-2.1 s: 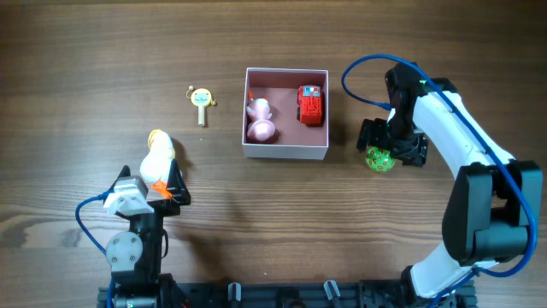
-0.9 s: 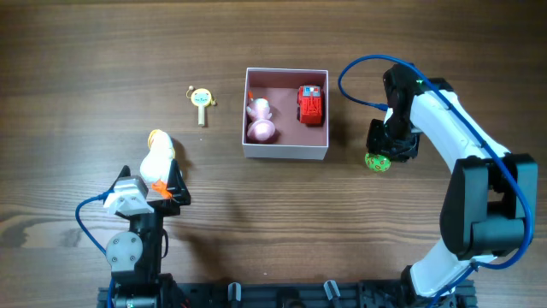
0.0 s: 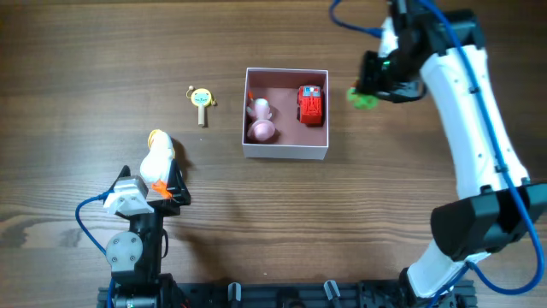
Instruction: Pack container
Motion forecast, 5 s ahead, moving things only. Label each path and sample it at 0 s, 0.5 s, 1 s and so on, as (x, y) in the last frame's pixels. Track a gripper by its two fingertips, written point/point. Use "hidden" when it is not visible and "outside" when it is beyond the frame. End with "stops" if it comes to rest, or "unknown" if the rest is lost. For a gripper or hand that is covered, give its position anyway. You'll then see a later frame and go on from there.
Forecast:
green patterned ball: (362, 95) (320, 107) (316, 113) (312, 119) (310, 123) (311, 123) (312, 123) (310, 129) stops
robot's right gripper: (353, 91)/(369, 94) (313, 103)/(330, 103) (302, 115)/(318, 114) (301, 121)/(318, 120) (300, 121)/(322, 120) (300, 121)/(323, 119) (298, 121)/(325, 119) (298, 121)/(326, 119) (296, 121)/(327, 119) (311, 106)/(354, 106) (390, 85)/(433, 100)

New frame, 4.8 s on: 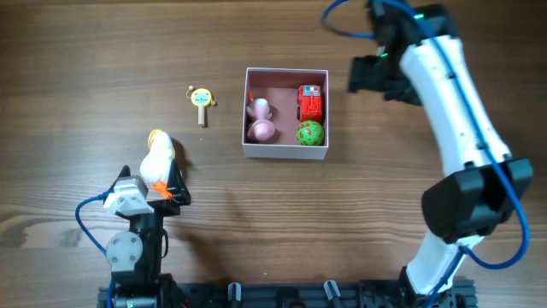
robot's left gripper: (128, 169)/(172, 163) (128, 169)/(172, 163) (128, 169)/(172, 163) (128, 169)/(172, 163) (128, 169)/(172, 163) (126, 168)/(170, 162) (148, 153)/(191, 167) (143, 154)/(193, 183) (162, 134)/(206, 163) (159, 118)/(201, 129) (149, 120)/(191, 114)
robot's right gripper: (360, 90)/(405, 99) (406, 86)/(450, 100) (417, 69)/(458, 86) (423, 35)/(463, 53) stops

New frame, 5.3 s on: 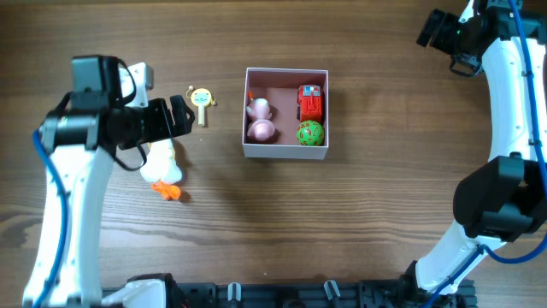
white plush duck: (162, 164) (162, 164) (162, 164) (162, 164) (162, 164) (164, 167) (167, 163) (167, 163) (164, 165) (164, 161) (164, 140)
robot's left gripper: (150, 129)/(191, 120) (149, 150)/(190, 138) (135, 154)/(176, 138) (139, 156)/(179, 140) (145, 165)/(184, 150) (149, 177)/(187, 164) (149, 170)/(187, 157) (150, 165)/(187, 152) (152, 179)/(189, 166) (157, 172)/(184, 162) (153, 150)/(176, 142)

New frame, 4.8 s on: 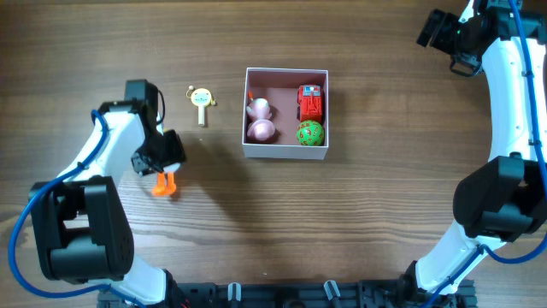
white plush duck: (164, 158) (163, 114) (210, 99) (256, 84) (270, 91) (276, 103) (282, 115) stops
robot's left gripper: (158, 168)/(180, 160) (158, 123)/(181, 116) (230, 107)/(254, 107) (256, 91)/(280, 91) (266, 95)/(288, 94) (267, 101)/(292, 99) (265, 102)/(304, 98) (253, 95)/(291, 89) (161, 96)/(202, 80) (160, 114)/(200, 102) (165, 123)/(204, 112)

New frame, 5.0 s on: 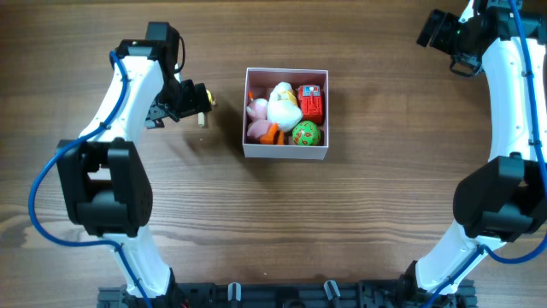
robot's left gripper: (165, 123)/(204, 112) (169, 122)/(207, 113) (177, 118)/(214, 111) (180, 113)/(216, 110) (182, 110)/(215, 107) (181, 112)/(216, 109) (181, 112)/(215, 110) (180, 119)/(216, 117) (190, 117)/(208, 116) (194, 113)/(200, 113) (192, 102)/(198, 101)

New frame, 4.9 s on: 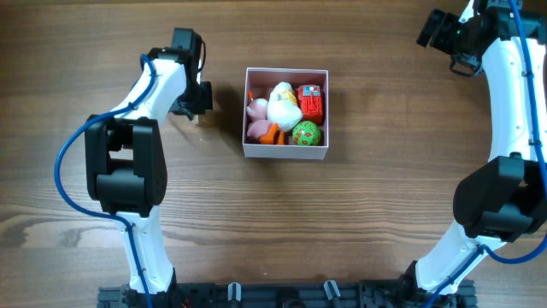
small yellow rattle drum: (197, 101) (197, 101) (197, 101) (197, 101) (197, 101) (197, 102) (197, 92) (196, 66) (244, 58) (264, 82) (268, 87)
robot's left gripper: (193, 107)/(199, 107) (188, 88)/(197, 88) (189, 102)/(199, 101) (190, 103)/(200, 102) (191, 112)/(201, 110) (191, 113)/(201, 112) (196, 112)/(197, 112) (202, 79)/(204, 79) (268, 79)/(270, 79) (274, 90)/(281, 91) (267, 89)/(288, 92)

